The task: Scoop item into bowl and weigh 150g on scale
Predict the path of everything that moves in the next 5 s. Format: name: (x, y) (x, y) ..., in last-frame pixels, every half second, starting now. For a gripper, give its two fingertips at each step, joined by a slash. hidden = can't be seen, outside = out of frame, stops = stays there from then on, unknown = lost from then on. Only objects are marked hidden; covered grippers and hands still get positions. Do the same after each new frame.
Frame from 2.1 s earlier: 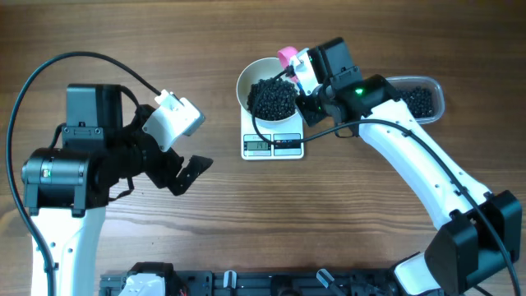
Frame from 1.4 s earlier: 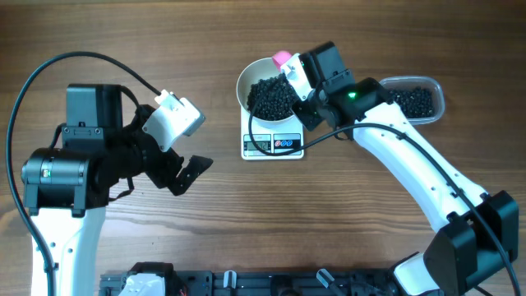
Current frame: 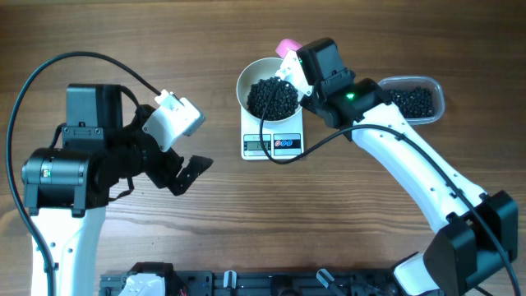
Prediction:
pink scoop with blue handle: (293, 62) (286, 64) (309, 59) (365, 57) (401, 94) (403, 97) (402, 99) (400, 99) (403, 100) (408, 103) (406, 107)
robot's right gripper: (321, 80)/(322, 79) (315, 87)/(316, 86) (317, 77)/(318, 77) (388, 91)/(389, 90) (408, 124)/(409, 124) (419, 118)/(420, 118) (418, 121)/(418, 121) (404, 124)/(405, 124) (399, 126)/(400, 125) (411, 123)/(412, 123) (411, 131)/(412, 131)

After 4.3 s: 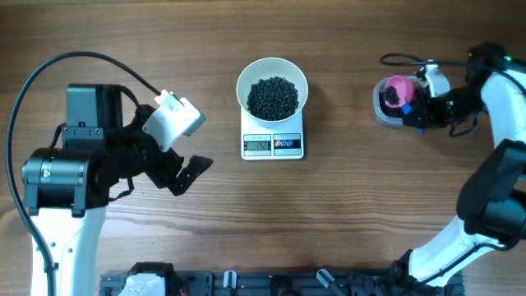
pink scoop with blue handle: (404, 100) (413, 107) (378, 101) (333, 92) (287, 83) (286, 80) (286, 78) (285, 75) (284, 83) (283, 92) (285, 101)
robot's right gripper: (406, 122)/(406, 122) (414, 128)/(415, 128) (399, 124)/(399, 125) (331, 107)/(331, 106) (297, 106)/(298, 106) (301, 101)/(302, 101) (301, 101)/(301, 101) (301, 101)/(301, 101) (301, 101)/(301, 101) (293, 111)/(294, 110) (298, 126)/(299, 125)

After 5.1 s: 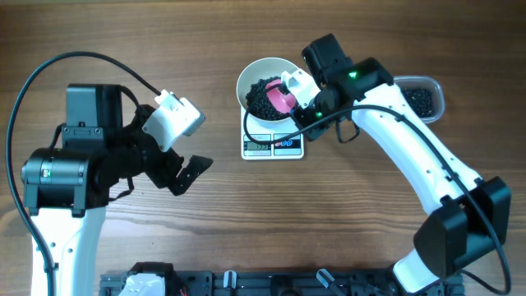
pink scoop with blue handle: (287, 104) (302, 70) (291, 81) (282, 90) (274, 99) (263, 109) (273, 101) (282, 94) (284, 86) (309, 61) (379, 63)
robot's right gripper: (303, 125)/(304, 124) (321, 89)/(322, 88) (308, 96)/(309, 95) (306, 100)/(306, 99) (293, 113)/(293, 112) (281, 125)/(281, 124) (291, 114)/(291, 114) (296, 113)/(297, 113) (292, 106)/(292, 106) (312, 84)/(313, 84) (379, 85)/(380, 85)

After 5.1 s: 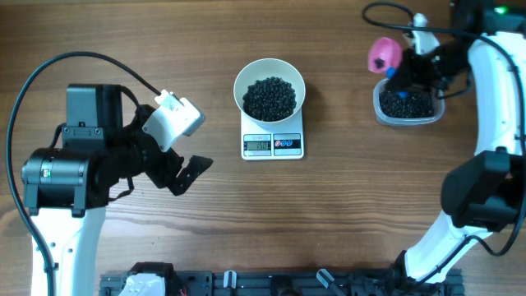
pink scoop with blue handle: (390, 64) (409, 66) (425, 67) (419, 73) (408, 83) (414, 98) (421, 113) (409, 131) (392, 149) (374, 168) (362, 177)
robot's right gripper: (389, 88)/(390, 88) (431, 108)/(432, 108) (435, 105)/(436, 105) (421, 112)/(422, 112) (409, 100)/(410, 100) (440, 115)/(441, 116) (420, 149)/(421, 150) (357, 169)/(357, 170) (348, 181)/(349, 181) (347, 184)/(350, 189) (343, 181)/(360, 210)

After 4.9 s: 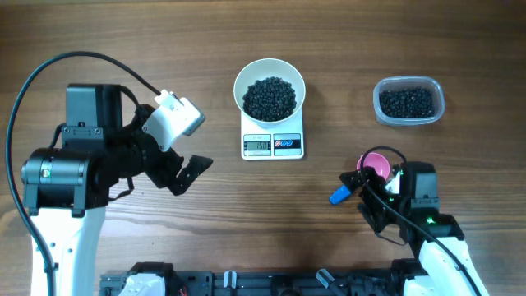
robot's right gripper: (342, 177)/(359, 206) (356, 193)/(375, 226) (388, 174)/(410, 211) (405, 95)/(432, 124) (404, 99)/(436, 123) (410, 124)/(454, 131) (398, 142)/(445, 143) (394, 148)/(443, 147) (383, 148)/(431, 143) (376, 151)/(422, 146) (375, 152)/(421, 147)

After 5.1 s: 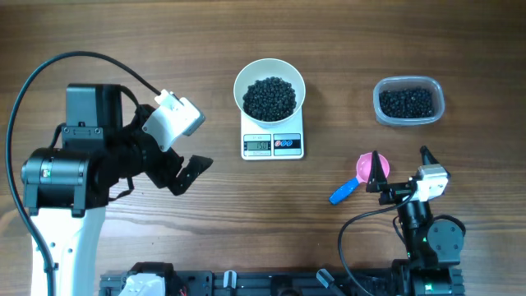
robot's left gripper: (179, 125)/(211, 162) (179, 125)/(211, 162) (179, 125)/(211, 162) (175, 136)/(208, 171) (157, 138)/(203, 163) (148, 151)/(195, 164) (137, 165)/(185, 172) (129, 166)/(175, 166) (133, 158)/(176, 156) (138, 156)/(179, 155) (141, 158)/(182, 156)

